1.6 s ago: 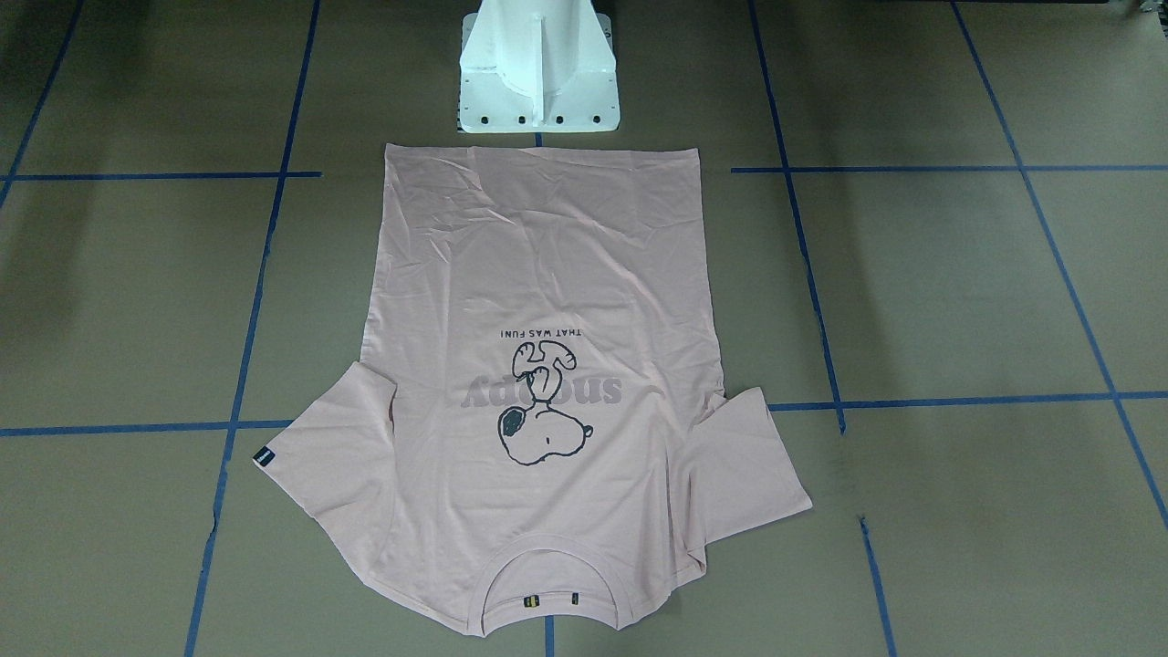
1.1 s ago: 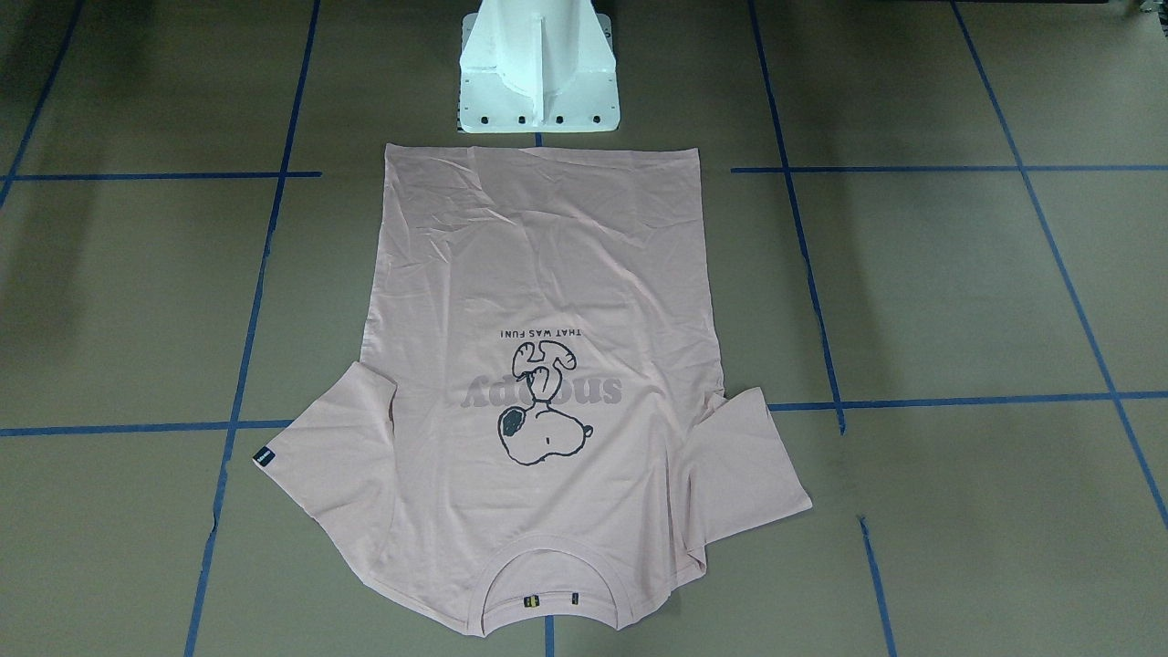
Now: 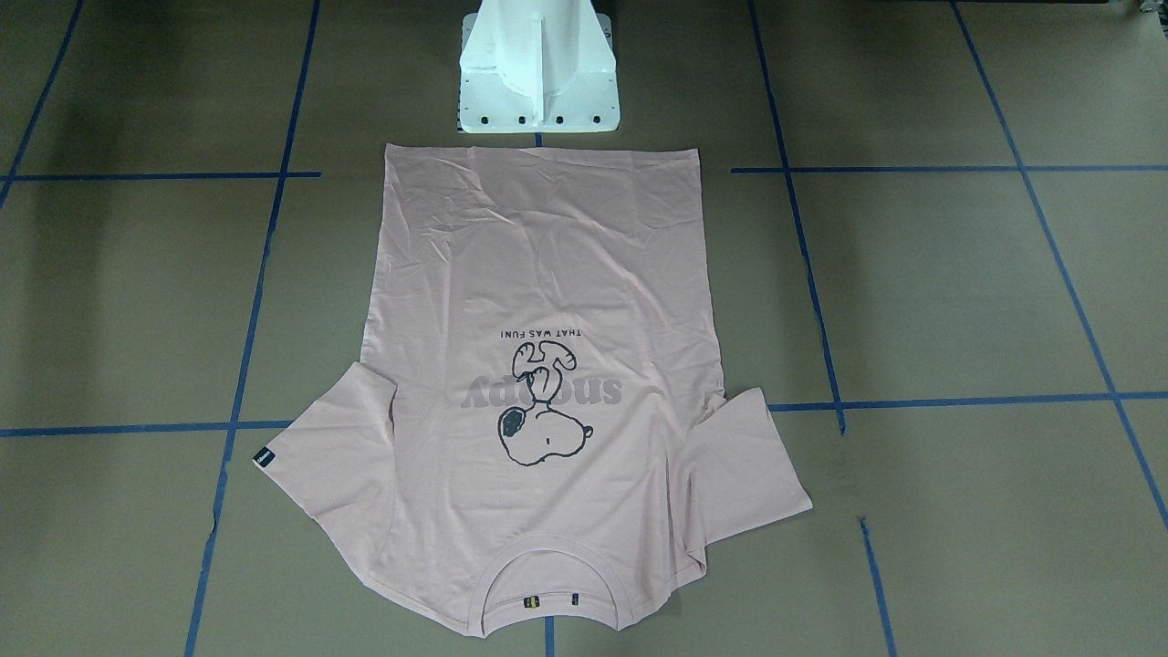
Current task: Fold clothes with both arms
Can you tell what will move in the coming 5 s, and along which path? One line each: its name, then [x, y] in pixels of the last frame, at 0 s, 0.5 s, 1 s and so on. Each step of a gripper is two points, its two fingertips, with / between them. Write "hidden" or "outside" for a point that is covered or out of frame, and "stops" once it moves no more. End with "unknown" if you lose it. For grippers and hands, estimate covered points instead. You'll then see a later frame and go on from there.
robot's left gripper: outside outside/[1124, 340] [1106, 385]/[1026, 341] [1107, 387]/[1025, 344] [1102, 389]/[1021, 346] [1091, 392]/[1010, 350] stops
robot's right gripper: outside outside [202, 440]/[126, 452] [289, 464]/[232, 470] [295, 466]/[249, 469] [295, 463]/[250, 466] [296, 461]/[252, 463] [289, 460]/[251, 462] [278, 466]/[276, 466] [340, 463]/[338, 463] [419, 459]/[418, 459]

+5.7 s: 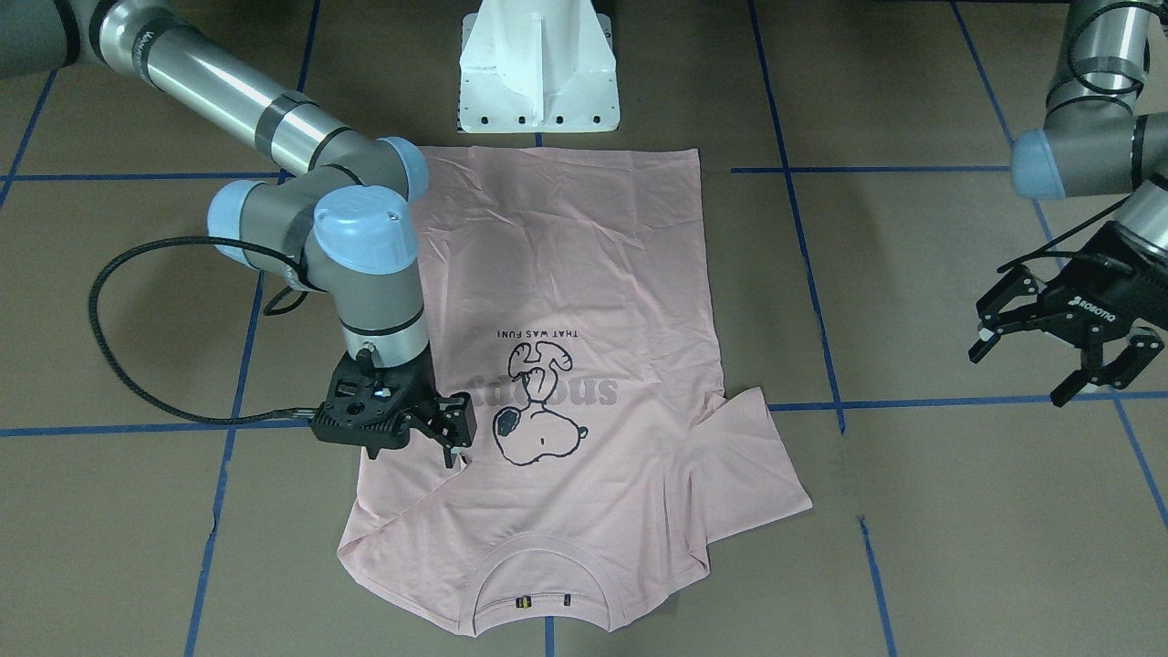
robot's left gripper: [1048, 401]/[972, 362] [921, 428]/[872, 410] [847, 473]/[809, 464] [828, 501]/[792, 497] [820, 501]/[792, 498] [814, 501]/[792, 498] [795, 498]/[795, 498] [789, 485]/[789, 485] [755, 450]/[755, 450] [665, 422]/[664, 422] [630, 452]/[628, 452]
robot's right gripper: [445, 463]/[381, 456] [287, 435]/[204, 444] [78, 376]/outside [52, 368]/outside stops

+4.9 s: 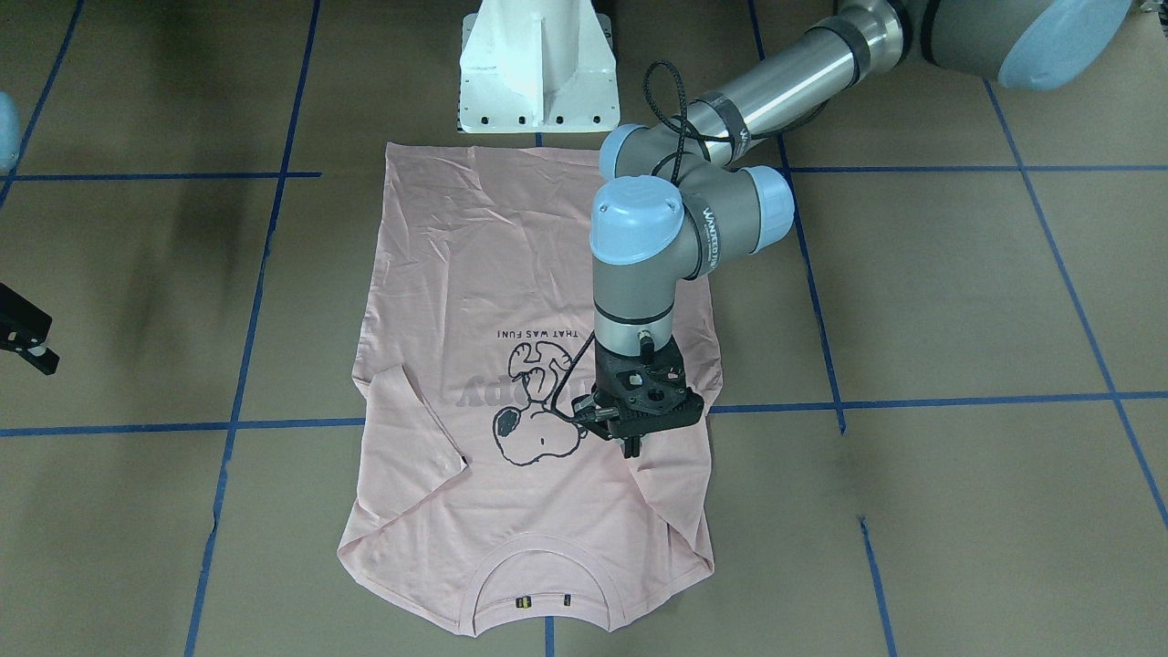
robot's left gripper: [631, 450]/[630, 450] [657, 404]/[605, 400] [683, 316]/[611, 298] [692, 232]/[627, 212] [702, 193]/[646, 183] [715, 181]/[677, 179] [719, 172]/[686, 171] [712, 168]/[687, 168] [705, 162]/[683, 161] [700, 159]/[681, 158] [693, 157]/[686, 157]
robot's right gripper: [53, 369]/outside [74, 359]/outside [227, 284]/[155, 297] [372, 189]/[312, 193] [401, 150]/[350, 150] stops

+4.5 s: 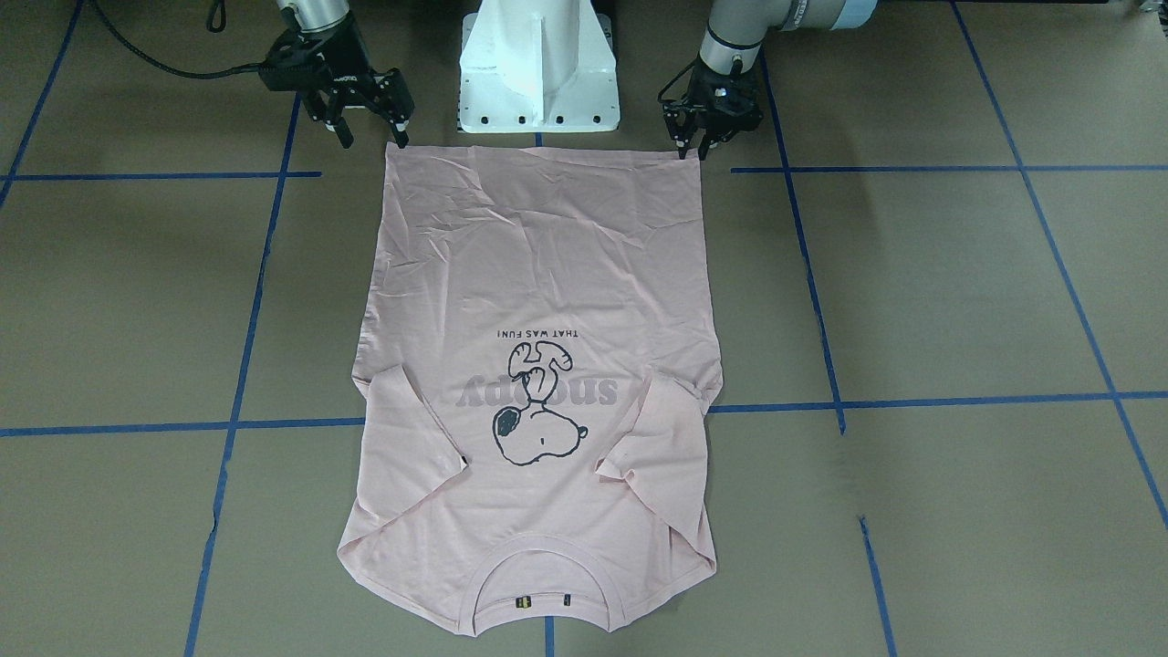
pink Snoopy T-shirt: [535, 387] [535, 387] [535, 387] [535, 387] [535, 387] [534, 386] [534, 382] [533, 376] [533, 356] [533, 335] [534, 335]
robot's left gripper: [700, 159]/[681, 158] [693, 157]/[686, 157] [688, 155]/[687, 155] [682, 152]/[682, 152] [679, 151]/[678, 151] [677, 150]/[676, 150] [676, 149]/[675, 149] [668, 95]/[668, 95] [676, 2]/[675, 2] [687, 56]/[686, 55] [714, 182]/[713, 182]
robot's right gripper: [404, 146]/[353, 146] [404, 146]/[353, 145] [409, 147]/[361, 146] [406, 149]/[370, 147] [402, 151]/[370, 149] [399, 151]/[386, 150] [394, 149]/[394, 149] [379, 111]/[379, 111] [340, 12]/[340, 12] [343, 48]/[343, 48] [340, 198]/[339, 198]

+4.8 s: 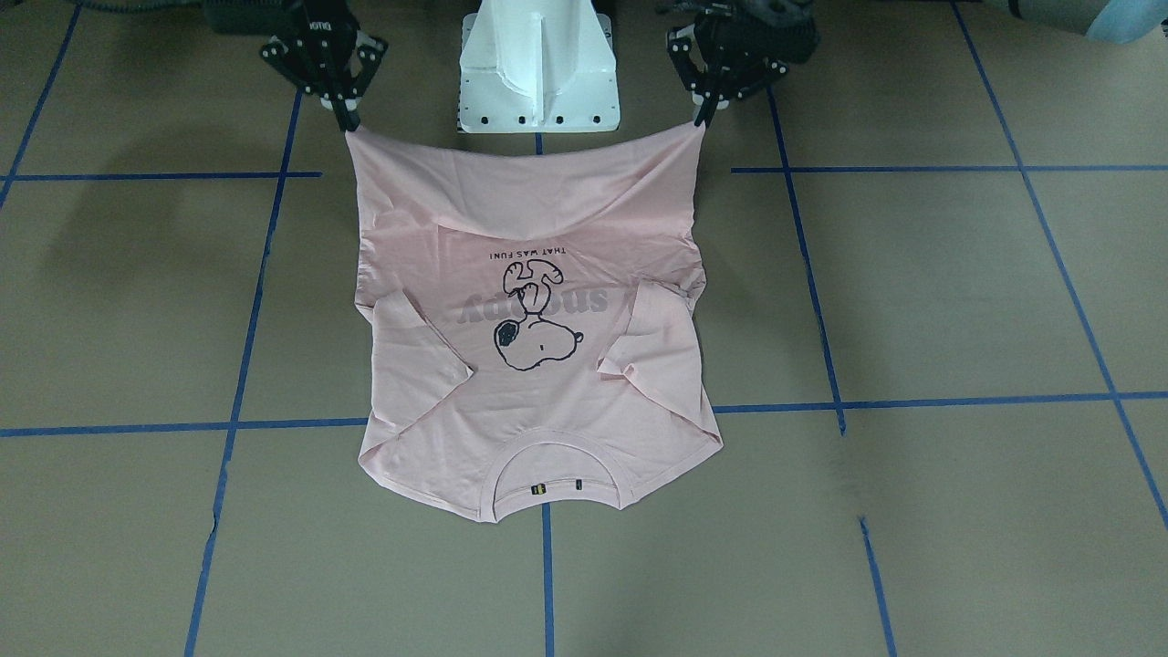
pink Snoopy T-shirt: [533, 323] [536, 350] [538, 374] stops
robot's left gripper: [702, 129]/[701, 129] [726, 248]/[725, 248] [729, 360]/[728, 360] [743, 403]/[742, 403] [747, 409]/[744, 409] [772, 388]/[718, 376] [780, 298]/[716, 283] [723, 261]/[680, 256] [712, 255]/[674, 251] [704, 253]/[675, 250] [693, 253]/[683, 252]
robot's right gripper: [351, 134]/[350, 134] [339, 278]/[338, 277] [347, 378]/[346, 378] [346, 426]/[345, 426] [335, 437]/[334, 437] [365, 436]/[317, 431] [362, 398]/[287, 398] stops

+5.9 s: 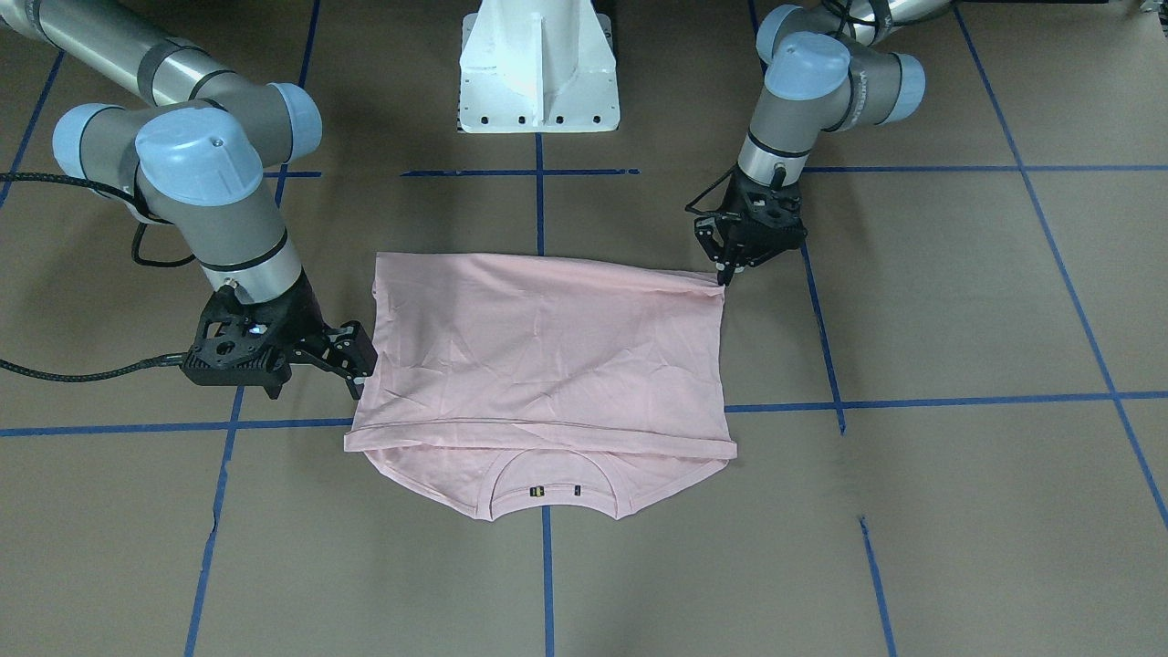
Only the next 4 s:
pink Snoopy T-shirt: [542, 383] [589, 409] [636, 435] [650, 446] [658, 453] [664, 460] stops
robot's left gripper: [723, 284]/[723, 284] [803, 359]/[803, 359] [862, 471]/[862, 471] [894, 555]/[887, 554] [951, 566]/[884, 548] [964, 555]/[882, 529] stops
robot's right gripper: [358, 394]/[283, 394] [356, 395]/[281, 395] [357, 396]/[282, 395] [361, 395]/[286, 394] [421, 401]/[353, 394] [499, 400]/[444, 390] [520, 391]/[479, 385] [522, 381]/[489, 376] [509, 378]/[498, 376]

